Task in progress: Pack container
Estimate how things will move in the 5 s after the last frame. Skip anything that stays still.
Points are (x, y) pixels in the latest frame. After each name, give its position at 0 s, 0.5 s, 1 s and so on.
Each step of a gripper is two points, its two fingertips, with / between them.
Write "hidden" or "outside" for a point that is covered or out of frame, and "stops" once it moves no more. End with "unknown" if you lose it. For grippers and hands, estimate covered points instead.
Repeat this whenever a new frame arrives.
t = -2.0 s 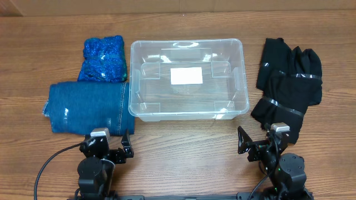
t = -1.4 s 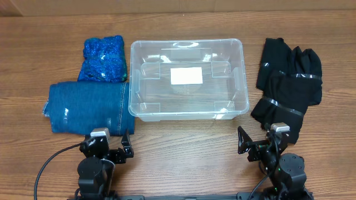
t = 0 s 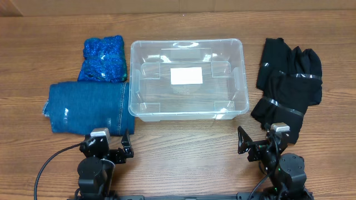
clear plastic bin: (189, 79) (189, 79) (189, 79) (189, 79) (189, 79) (189, 79) (190, 79) (191, 79) (193, 79) (197, 79) (201, 79)
folded blue jeans: (90, 108) (90, 108) (90, 108) (90, 108) (90, 108) (90, 108) (93, 108) (98, 107) (116, 100) (163, 85) (209, 69)
sparkly blue fabric bundle: (103, 59) (103, 59) (103, 59) (103, 59) (103, 59) (103, 59) (105, 59) (109, 57) (110, 57) (111, 58) (113, 59)
left gripper: (89, 135)/(127, 130) (89, 135)/(127, 130) (89, 135)/(127, 130) (89, 135)/(127, 130) (83, 129)/(124, 126) (76, 89)/(85, 102) (55, 91)/(62, 98) (61, 90)/(69, 99) (78, 81)/(89, 91) (134, 62)/(142, 71) (190, 43)/(195, 52)

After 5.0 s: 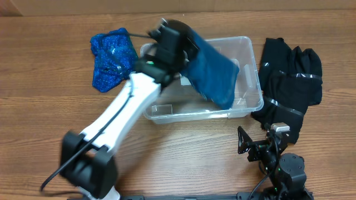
clear plastic bin: (201, 79) (204, 78) (207, 78) (209, 78) (209, 78) (209, 78) (205, 78) (185, 79) (169, 81) stops
folded blue jeans: (209, 69) (208, 74) (207, 80) (206, 84) (206, 84) (206, 84) (202, 85) (185, 86) (172, 88) stops
sparkly blue fabric bundle: (113, 59) (116, 60) (120, 60) (126, 63) (147, 70) (167, 77) (180, 82) (160, 83) (144, 84) stops
left gripper: (190, 43)/(195, 52) (161, 47)/(167, 55) (132, 50)/(139, 59) (114, 55)/(122, 63) (141, 61)/(145, 70) (168, 67)/(169, 78) (184, 71)/(182, 84) (157, 66)/(157, 80) (126, 61)/(130, 78) (88, 55)/(98, 81) (88, 55)/(98, 81)
right gripper: (240, 127)/(268, 126) (240, 127)/(268, 126) (240, 127)/(268, 126) (240, 127)/(268, 126) (240, 127)/(268, 126) (240, 127)/(268, 126) (240, 127)/(268, 126) (240, 127)/(268, 126) (238, 127)/(265, 125) (240, 121)/(258, 113) (282, 101)/(286, 81)

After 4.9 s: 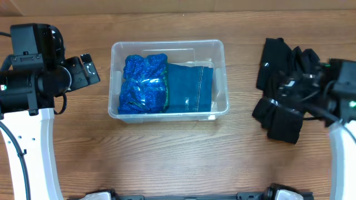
wide black garment bundle: (283, 108) (281, 107) (258, 96) (185, 66) (186, 82) stops
narrow black garment bundle: (274, 65) (273, 65) (272, 66) (272, 66) (272, 66) (272, 66) (268, 69) (263, 73) (262, 74) (261, 75) (259, 82)
right gripper: (277, 99)/(280, 77) (294, 106)/(299, 96) (272, 100)/(275, 92) (200, 73)/(202, 64) (202, 83)/(206, 63) (283, 87)/(289, 69) (270, 87)/(275, 73) (258, 87)/(261, 77) (261, 82)/(265, 70) (265, 82)/(268, 73) (262, 83)/(267, 72)

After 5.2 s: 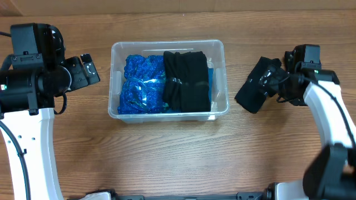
narrow black garment bundle: (258, 84) (232, 82) (206, 81) (200, 80) stops
bunched black garment bundle: (303, 77) (303, 77) (303, 77) (303, 77) (303, 77) (302, 76) (269, 64) (199, 50) (177, 79) (174, 83) (174, 83)
right gripper: (260, 83)/(267, 71) (235, 85)/(240, 71) (210, 87)/(214, 70) (203, 88)/(205, 71) (247, 87)/(244, 69) (328, 86)/(321, 66) (280, 76)/(281, 67) (208, 65)/(210, 51) (179, 79)/(181, 65) (188, 88)/(187, 71) (231, 101)/(243, 96)

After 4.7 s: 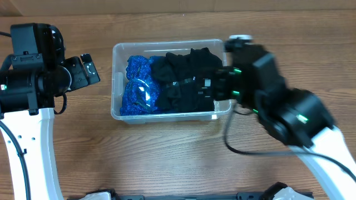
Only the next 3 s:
left gripper: (88, 55)/(98, 81) (88, 55)/(98, 81) (88, 55)/(98, 81) (88, 55)/(98, 81) (91, 76)/(108, 95) (94, 102)/(120, 113) (97, 122)/(129, 127)
right gripper: (200, 93)/(201, 74) (259, 108)/(280, 115) (262, 119)/(284, 132) (260, 121)/(281, 134) stops

